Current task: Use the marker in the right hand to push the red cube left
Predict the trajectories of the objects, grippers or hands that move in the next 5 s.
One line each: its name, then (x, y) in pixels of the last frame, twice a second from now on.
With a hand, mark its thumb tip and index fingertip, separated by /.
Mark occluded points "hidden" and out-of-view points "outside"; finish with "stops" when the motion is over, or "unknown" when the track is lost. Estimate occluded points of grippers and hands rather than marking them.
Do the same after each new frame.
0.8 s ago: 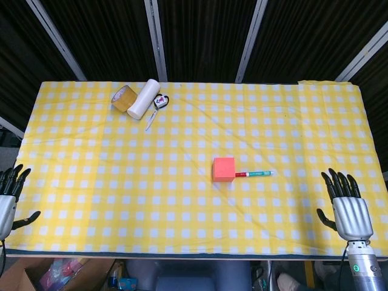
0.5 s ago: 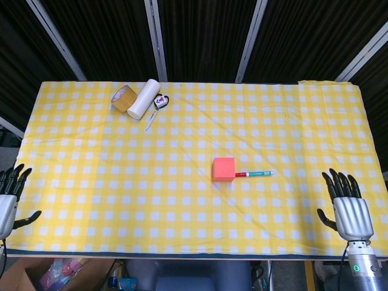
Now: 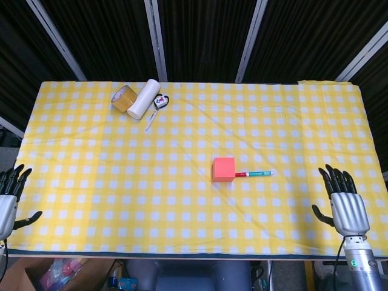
red cube: (224, 170) (224, 170) (224, 170) (224, 170) (224, 170) (224, 170) (224, 170) (224, 170) (224, 170) (222, 170) (207, 170)
teal marker with red cap: (255, 174) (255, 174) (255, 174) (254, 174) (254, 173) (254, 172) (254, 168) (257, 165) (256, 170) (252, 172) (237, 173)
right robot hand: (313, 206)/(319, 169) (276, 187)/(275, 167) (265, 180)/(264, 162) (255, 173)/(255, 159) (255, 174)/(255, 163) (255, 174)/(256, 169) (256, 171)/(258, 166) (259, 169)/(262, 163) (259, 173)/(261, 168) (253, 176)/(255, 170) (239, 176)/(241, 170)

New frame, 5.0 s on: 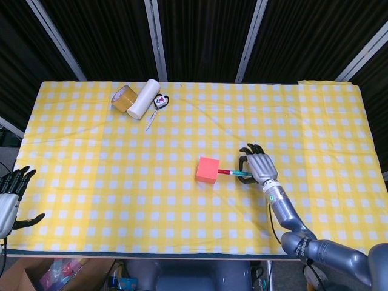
red cube: (207, 170) (207, 170) (205, 170) (195, 172) (184, 174) (184, 174) (184, 174) (169, 174) (153, 177) (149, 178) (149, 178)
teal marker with red cap: (237, 173) (242, 174) (240, 174) (225, 174) (216, 177) (223, 180) (216, 179) (198, 176) (183, 180) (189, 177) (228, 172)
right robot hand: (239, 176)/(241, 170) (245, 178)/(246, 171) (242, 177)/(244, 171) (227, 178)/(229, 172) (219, 180)/(220, 174) (226, 183)/(228, 177) (219, 183)/(220, 177) (201, 180)/(203, 174) (186, 183)/(187, 178) (192, 180)/(193, 174) (232, 175)/(233, 169)

